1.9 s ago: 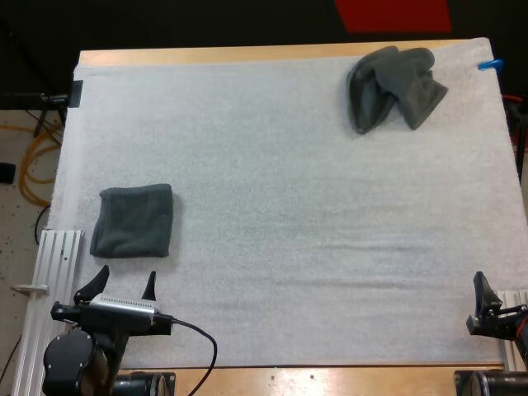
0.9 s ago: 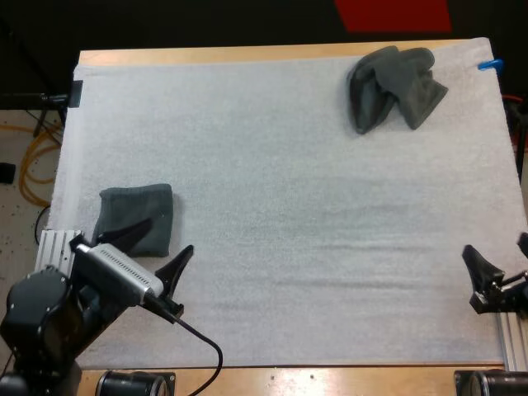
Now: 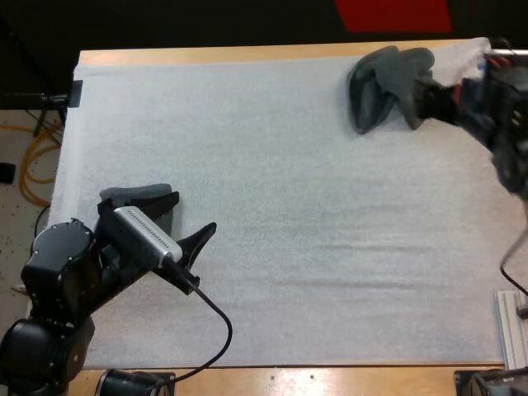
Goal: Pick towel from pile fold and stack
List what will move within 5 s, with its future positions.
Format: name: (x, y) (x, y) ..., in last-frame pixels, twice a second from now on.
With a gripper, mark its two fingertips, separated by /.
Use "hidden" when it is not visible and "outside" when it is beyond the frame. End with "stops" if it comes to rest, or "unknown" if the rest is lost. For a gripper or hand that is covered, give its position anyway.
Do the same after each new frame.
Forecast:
dark gray towel: (394, 86) (392, 88) (390, 91) (391, 99) (403, 134) (338, 187) (308, 220) (306, 224) stops
robot's left gripper: (179, 201)/(212, 226) (183, 197)/(215, 221) (186, 195)/(218, 218) (186, 195)/(218, 218) (194, 202)/(223, 224) (195, 232)/(223, 250) (195, 232)/(223, 250) (195, 232)/(223, 250) (170, 245)/(204, 257) (167, 255)/(201, 266) (167, 255)/(201, 267)
robot's right gripper: (419, 87)/(467, 71) (403, 77)/(445, 71) (410, 89)/(424, 88) (434, 42)/(435, 41) (458, 55)/(459, 54) (348, 164)/(349, 163) (336, 188)/(371, 153) (373, 216)/(408, 189) (363, 259)/(396, 242) (351, 274)/(377, 269) (335, 275)/(362, 276)

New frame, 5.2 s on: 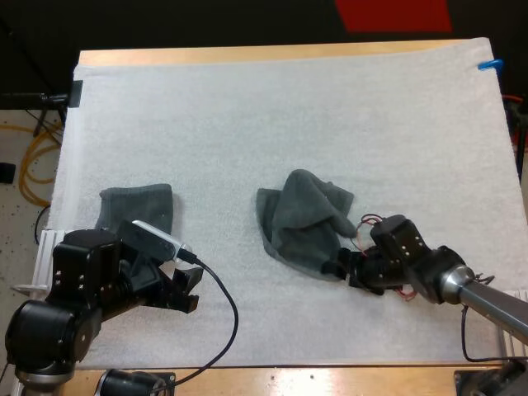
dark gray towel: (306, 224) (307, 226) (323, 243) (325, 248) (326, 248) (327, 248) (327, 248) (322, 244) (311, 206) (303, 232) (291, 259)
robot's left gripper: (167, 255)/(201, 267) (167, 255)/(201, 267) (191, 243)/(223, 255) (247, 221)/(275, 233) (266, 228)/(291, 235) (272, 226)/(297, 229) (279, 239)/(299, 238) (285, 229)/(286, 229) (251, 177)/(252, 177) (235, 210)/(235, 210) (233, 221)/(233, 221)
robot's right gripper: (326, 272)/(354, 274) (334, 275)/(339, 276) (374, 306)/(374, 306) (387, 307)/(387, 306) (387, 307)/(388, 307) (387, 307)/(388, 307) (387, 307)/(388, 307) (384, 286)/(385, 285) (389, 197)/(390, 196) (396, 224)/(397, 224) (393, 247)/(394, 246)

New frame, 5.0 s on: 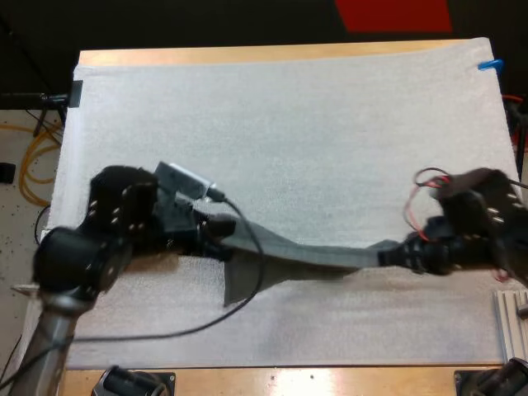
dark gray towel: (291, 259) (289, 231) (289, 219) (288, 215) stops
robot's left gripper: (233, 221)/(233, 221) (251, 173)/(251, 173) (249, 156)/(249, 156) (238, 138)/(249, 140) (223, 111)/(244, 118) (185, 143)/(216, 157) (169, 199)/(205, 215) (172, 204)/(207, 220) stops
robot's right gripper: (393, 247)/(394, 246) (348, 197)/(349, 196) (364, 165)/(365, 165) (340, 149)/(365, 144) (347, 121)/(375, 111) (355, 153)/(356, 153) (337, 210)/(337, 210) (330, 234)/(330, 234) (324, 236)/(324, 236) (321, 230)/(321, 230) (313, 213)/(313, 213)

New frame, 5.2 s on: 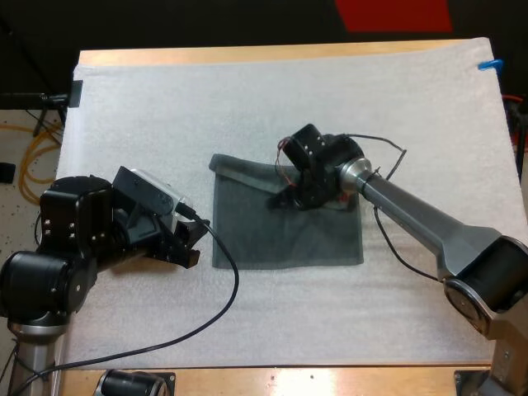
dark gray towel: (286, 215) (286, 215) (287, 211) (289, 208) (291, 206) (291, 205) stops
robot's left gripper: (173, 205)/(208, 220) (173, 205)/(208, 220) (173, 205)/(208, 220) (173, 205)/(208, 220) (173, 205)/(208, 220) (173, 205)/(208, 220) (172, 213)/(207, 227) (172, 223)/(206, 236) stops
robot's right gripper: (302, 198)/(302, 198) (305, 208)/(305, 208) (312, 196)/(312, 196) (320, 172)/(320, 172) (314, 125)/(314, 125) (296, 115)/(296, 115) (283, 166)/(283, 166) (284, 183)/(284, 183) (281, 188)/(281, 188) (274, 186)/(274, 186) (261, 177)/(261, 177)

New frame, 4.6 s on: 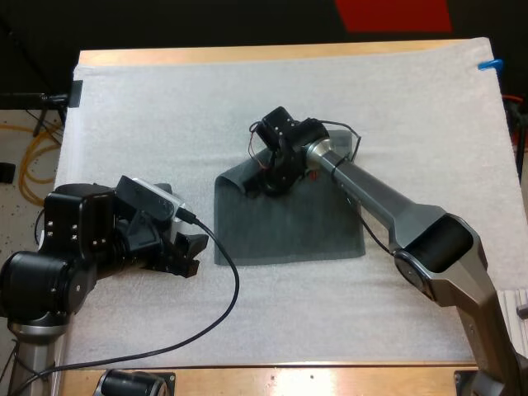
robot's left gripper: (172, 222)/(206, 235) (172, 222)/(206, 235) (172, 221)/(206, 235) (172, 220)/(206, 234) (165, 217)/(201, 231) (157, 219)/(194, 230) (156, 228)/(194, 238) (156, 228)/(194, 238) (157, 230)/(194, 239) (179, 240)/(209, 232) (211, 256)/(233, 244)
robot's right gripper: (271, 184)/(271, 184) (257, 172)/(257, 172) (237, 127)/(237, 127) (231, 78)/(233, 76) (323, 110)/(366, 77) (401, 209)/(447, 191) (375, 251)/(411, 249) (346, 241)/(372, 248) (348, 243)/(361, 248) (359, 245)/(359, 245) (358, 245)/(359, 245)

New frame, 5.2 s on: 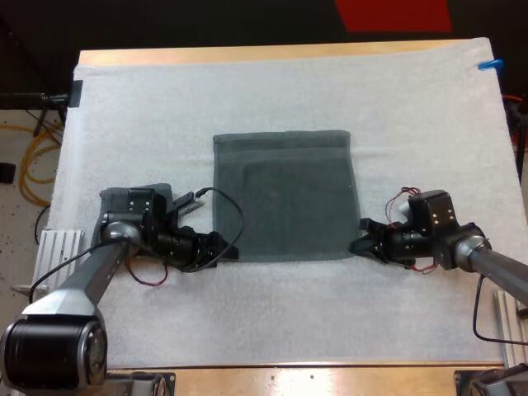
dark gray towel: (286, 197) (287, 206) (287, 215) (288, 218) (287, 200) (286, 188) stops
robot's left gripper: (223, 257)/(243, 245) (226, 249)/(229, 248) (232, 263)/(232, 263) (233, 253)/(233, 253) (235, 189)/(235, 189) (232, 157)/(232, 157) (231, 159)/(239, 152) (219, 141)/(232, 135) (200, 175)/(220, 173) (195, 212)/(219, 212) (195, 212)/(219, 212)
robot's right gripper: (358, 246)/(358, 246) (357, 246)/(358, 246) (357, 243)/(357, 243) (359, 249)/(359, 249) (345, 173)/(345, 173) (352, 157)/(352, 158) (344, 140)/(357, 152) (359, 134)/(393, 138) (397, 159)/(432, 162) (374, 157)/(400, 162) (329, 179)/(352, 180)

